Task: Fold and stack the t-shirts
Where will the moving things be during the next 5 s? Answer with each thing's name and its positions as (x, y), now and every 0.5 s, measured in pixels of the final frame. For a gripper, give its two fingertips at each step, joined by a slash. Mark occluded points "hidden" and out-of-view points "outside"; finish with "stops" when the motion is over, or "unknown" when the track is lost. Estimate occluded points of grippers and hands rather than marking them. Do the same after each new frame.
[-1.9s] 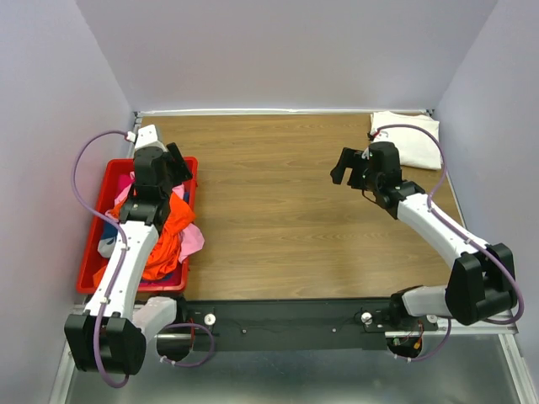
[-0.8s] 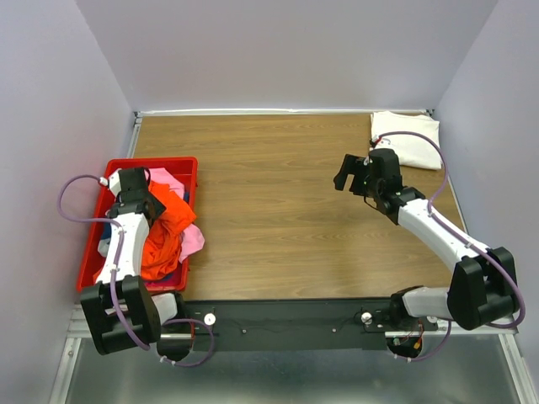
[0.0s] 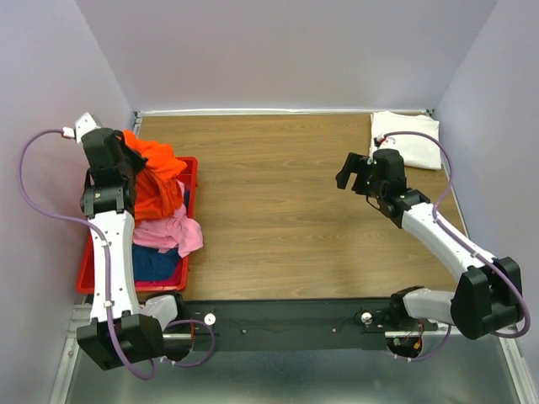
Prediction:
orange t-shirt: (150, 175) (210, 105) (263, 134) (294, 217) (302, 242) stops
robot's left gripper: (136, 152)/(136, 152) (167, 55)/(167, 55) (264, 87)/(264, 87) (289, 241)/(304, 246) (256, 247)/(273, 246) (257, 250)/(277, 251) (268, 217)/(286, 221) (288, 224)/(302, 231) (294, 227)/(306, 233) (302, 229)/(309, 233) (302, 229)/(306, 231)
robot's right gripper: (338, 176)/(363, 181) (341, 169)/(367, 173) (361, 155)/(388, 161) (351, 194)/(376, 202) (345, 219)/(367, 229) (343, 232)/(364, 242) (339, 230)/(360, 243) (317, 243)/(342, 253) (338, 250)/(363, 263) (348, 261)/(371, 275) (353, 261)/(361, 266)

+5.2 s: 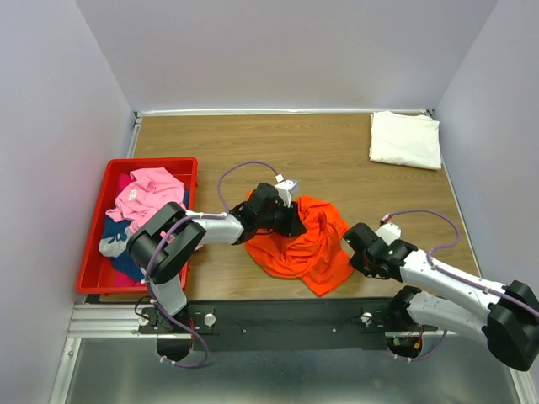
orange t-shirt: (302, 242) (306, 222) (310, 200) (315, 183) (317, 183) (317, 183) (315, 182) (314, 180) (321, 177) (338, 187) (341, 189)
robot's left gripper: (302, 228)/(305, 229) (304, 186)/(304, 186) (324, 98)/(324, 98) (286, 151)/(305, 158) (247, 192)/(268, 196) (246, 196)/(263, 198) (253, 198)/(253, 198) (248, 165)/(248, 165) (265, 152)/(265, 152) (244, 166)/(257, 167) (272, 169)/(281, 171)
robot's right gripper: (355, 262)/(355, 262) (349, 232)/(349, 232) (366, 183)/(366, 183) (379, 186)/(379, 186) (370, 191)/(370, 191) (369, 193)/(369, 193) (371, 192)/(371, 192) (381, 185)/(381, 185) (405, 179)/(405, 179) (416, 178)/(416, 178) (414, 181)/(414, 181)

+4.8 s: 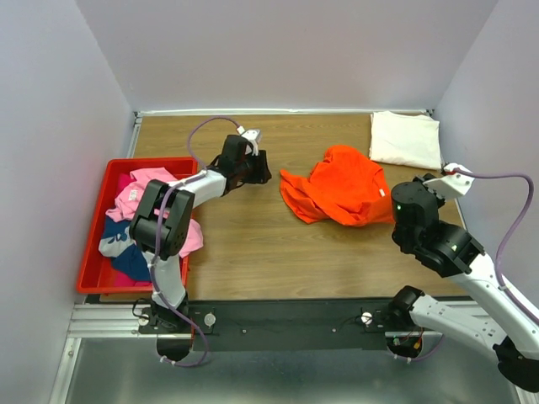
orange t-shirt: (341, 189) (342, 189) (342, 189) (338, 189) (325, 180) (305, 164) (308, 166) (304, 185) (314, 149) (321, 118) (324, 181)
robot's left gripper: (260, 174)/(270, 175) (277, 166)/(285, 167) (281, 172)/(288, 172) (285, 172)/(285, 172) (252, 125)/(252, 125) (204, 111)/(204, 111) (146, 85)/(146, 85) (178, 76)/(178, 76) (215, 85)/(215, 85) (146, 100)/(146, 100) (141, 100)/(141, 100)
robot's right gripper: (415, 181)/(415, 181) (414, 182)/(414, 182) (413, 182)/(413, 182) (414, 183)/(414, 183) (391, 183)/(391, 183) (401, 128)/(401, 128) (476, 93)/(476, 93) (449, 61)/(449, 61) (409, 51)/(409, 51) (519, 40)/(519, 40) outside

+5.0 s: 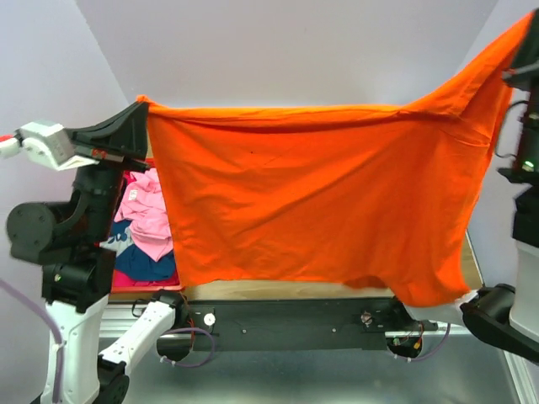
orange t-shirt: (324, 185) (307, 209) (315, 204) (315, 204) (315, 203) (315, 196) (314, 189) (314, 189) (315, 188) (318, 185) (320, 183)
robot's left gripper: (145, 98)/(145, 98) (228, 127)/(239, 126) (238, 143)/(253, 143) (263, 168)/(276, 171) (263, 183)/(276, 185) (262, 176)/(274, 177) (261, 166)/(273, 167) (244, 174)/(258, 175) (242, 187)/(255, 188) (249, 175)/(262, 176) (253, 160)/(266, 162)
robot's right gripper: outside (373, 71)/(392, 72) (349, 119)/(377, 120) (341, 165)/(366, 170) (337, 180)/(360, 187) (339, 172)/(361, 181) (335, 168)/(357, 175) (341, 176)/(364, 184) (346, 196)/(369, 204) (350, 191)/(373, 200) (354, 184)/(376, 194)

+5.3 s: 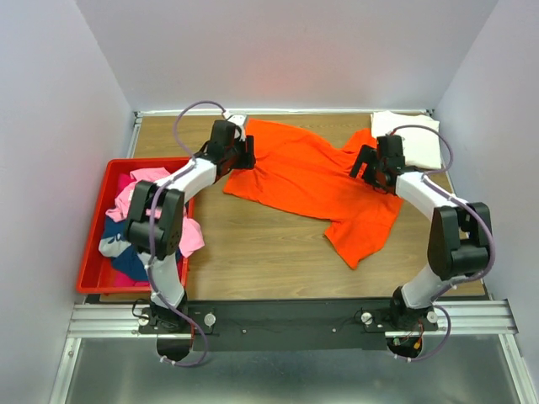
robot's left gripper: (239, 159)/(254, 161) (221, 191)/(234, 190) (221, 190)/(230, 189) (221, 190)/(228, 190) (226, 188)/(226, 188) (227, 188)/(227, 188) (232, 189)/(232, 189) stops
robot's right gripper: (353, 173)/(376, 183) (353, 180)/(376, 189) (354, 182)/(378, 191) (355, 181)/(379, 189) (355, 182)/(379, 191) (344, 194)/(366, 201) (330, 233)/(351, 240) (348, 252)/(367, 261) (353, 264)/(363, 269) (352, 265)/(360, 268) (355, 267)/(355, 267)

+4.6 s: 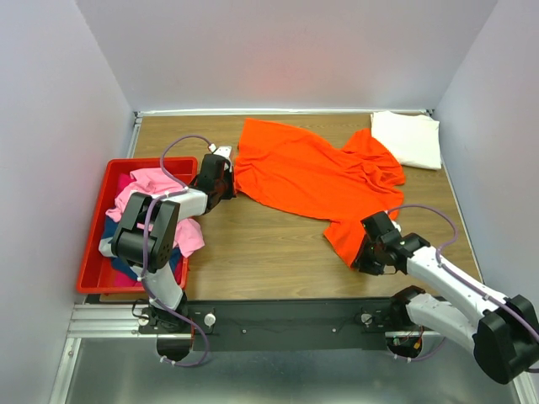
orange t-shirt: (320, 183) (320, 183) (319, 184) (318, 188) (316, 191) (315, 193) stops
robot's left gripper: (233, 188)/(233, 188) (232, 186)/(232, 186) (226, 193)/(226, 193) (217, 199)/(217, 199) (212, 200)/(212, 200) (210, 199)/(210, 199) (211, 201)/(211, 201) (214, 200)/(214, 200) (221, 198)/(221, 198) stops
robot's right gripper: (352, 265)/(359, 268) (355, 268)/(355, 268) (355, 267)/(355, 267) (361, 268)/(361, 268) (365, 264)/(365, 264) (362, 262)/(362, 262) (353, 259)/(353, 259) (345, 230)/(372, 240) (379, 205)/(401, 222) (372, 221)/(392, 237) (382, 226)/(382, 226)

